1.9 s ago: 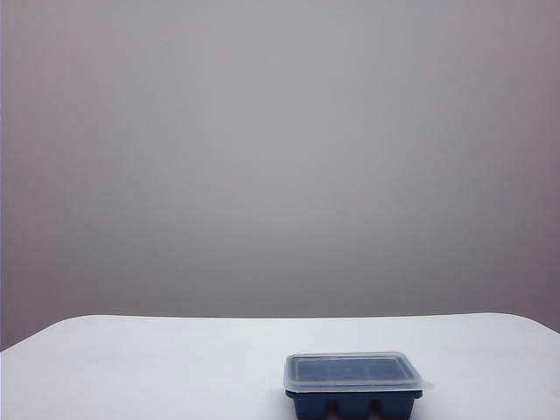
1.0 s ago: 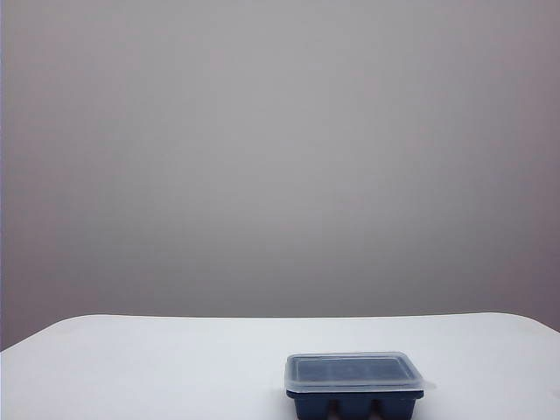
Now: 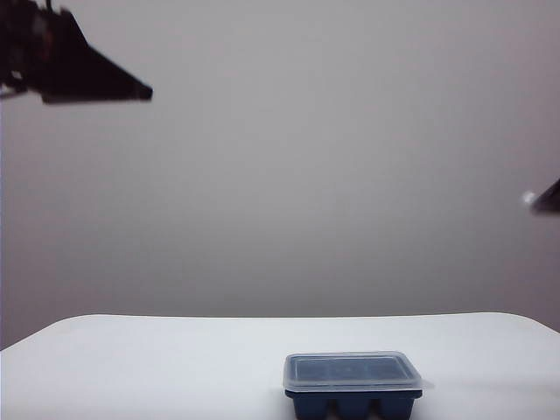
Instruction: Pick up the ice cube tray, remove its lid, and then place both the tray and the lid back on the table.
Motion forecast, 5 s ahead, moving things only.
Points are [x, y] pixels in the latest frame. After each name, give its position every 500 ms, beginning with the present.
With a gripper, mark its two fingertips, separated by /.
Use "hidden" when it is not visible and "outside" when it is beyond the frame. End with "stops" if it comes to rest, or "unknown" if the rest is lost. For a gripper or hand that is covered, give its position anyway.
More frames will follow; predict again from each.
dark blue ice cube tray: [353, 389] [353, 389] [353, 389] [352, 390] [348, 390] [341, 387] [318, 306] [287, 178] [240, 165] [243, 168] [247, 169]
translucent plastic lid: [353, 371] [353, 371] [353, 371] [352, 371] [348, 372] [340, 369] [318, 289] [292, 163] [244, 149] [247, 151] [252, 152]
robot's left gripper: [146, 92]/[147, 91] [188, 187]/[189, 186] [210, 211]/[214, 209] [212, 209]/[216, 207] [212, 207]/[216, 206] [211, 208]/[216, 207] [211, 206]/[220, 203] [214, 197]/[222, 195] [218, 177]/[228, 171] [238, 176]/[246, 169] [246, 174]/[255, 171]
robot's right gripper: [538, 206]/[539, 206] [473, 306]/[489, 331] [411, 332]/[435, 367] [407, 338]/[432, 374] [386, 369]/[402, 393] [389, 366]/[393, 372] [371, 312]/[374, 316] [335, 174]/[336, 179] [293, 170]/[294, 175] stops

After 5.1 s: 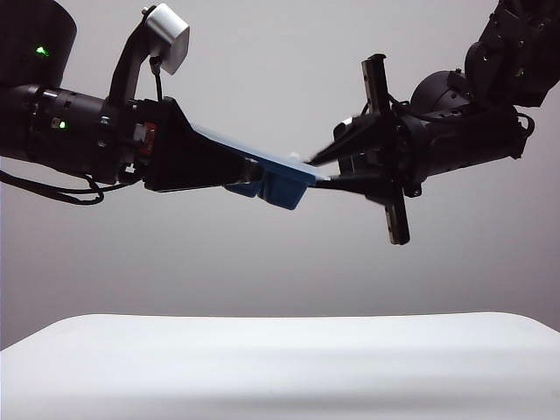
dark blue ice cube tray: [248, 169] [250, 170] [245, 166] [243, 166] [243, 168] [246, 178] [243, 182] [223, 204] [191, 221] [182, 266] [145, 341]
translucent plastic lid: [253, 152] [255, 153] [250, 149] [248, 150] [246, 146] [251, 140] [313, 161] [348, 191] [378, 293] [390, 378] [390, 379]
robot's left gripper: [246, 174]/[255, 171] [246, 172]/[256, 171] [242, 168]/[256, 169] [241, 169]/[255, 170] [238, 169]/[254, 170] [240, 180]/[254, 181] [240, 180]/[254, 181] [222, 203]/[236, 207] [189, 249]/[189, 251] [187, 268]/[189, 272] [187, 266]/[190, 272]
robot's right gripper: [295, 167]/[297, 179] [327, 164]/[333, 192] [324, 163]/[330, 193] [319, 172]/[319, 175] [314, 166]/[314, 167] [305, 139]/[305, 140] [367, 141]/[367, 142] [386, 159]/[386, 160] [410, 262]/[411, 263] [431, 314]/[449, 334] [426, 267]/[453, 295]

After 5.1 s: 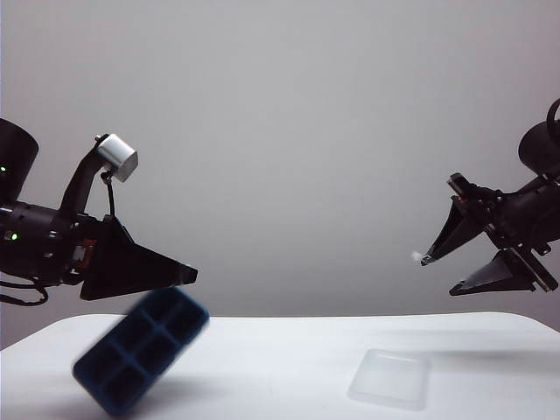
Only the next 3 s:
dark blue ice cube tray: [141, 350] [154, 360] [158, 363] stops
robot's left gripper: [186, 268]/[190, 273] [173, 169]/[192, 149] [18, 66]/[75, 55] outside outside outside outside
robot's right gripper: [426, 264]/[452, 292] [436, 194]/[447, 206] [516, 27]/[517, 28] outside outside outside outside

